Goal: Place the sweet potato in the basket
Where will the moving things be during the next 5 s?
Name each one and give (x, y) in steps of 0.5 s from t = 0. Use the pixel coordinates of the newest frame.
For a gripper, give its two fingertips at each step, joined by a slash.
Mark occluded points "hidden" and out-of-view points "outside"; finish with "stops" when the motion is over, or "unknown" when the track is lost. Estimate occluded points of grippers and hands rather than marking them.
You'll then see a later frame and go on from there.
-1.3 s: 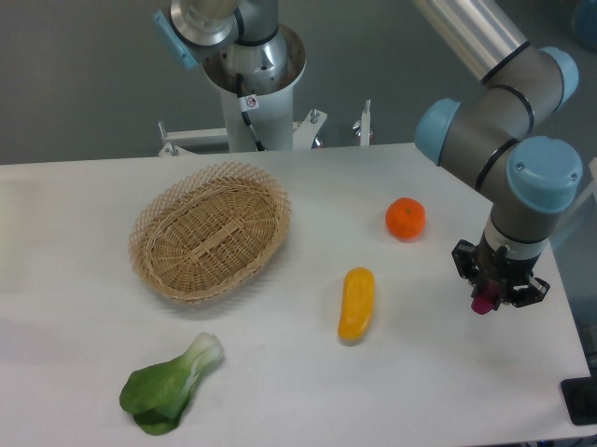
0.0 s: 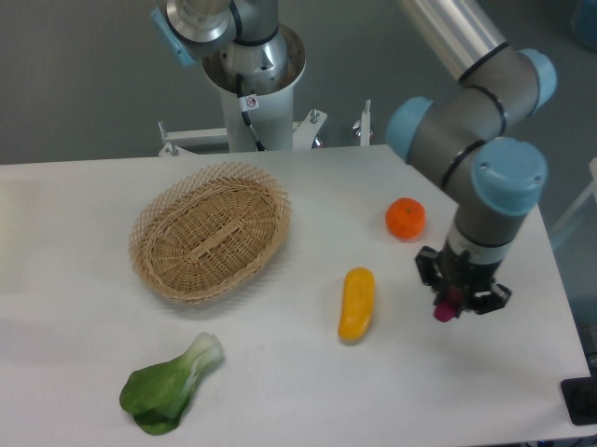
purple sweet potato: (451, 302) (367, 296) (292, 280) (250, 233) (224, 207) (214, 207) (205, 219) (195, 231) (199, 229) stops
gripper: (459, 308)/(449, 302) (369, 317)/(359, 311) (293, 296)/(285, 289) (242, 240)/(236, 233) (218, 219)/(212, 212) (215, 219)/(205, 206) (217, 230)/(203, 211) (225, 246)/(198, 210) (275, 265)/(241, 231) (360, 276)/(322, 242) (444, 284)/(401, 249)

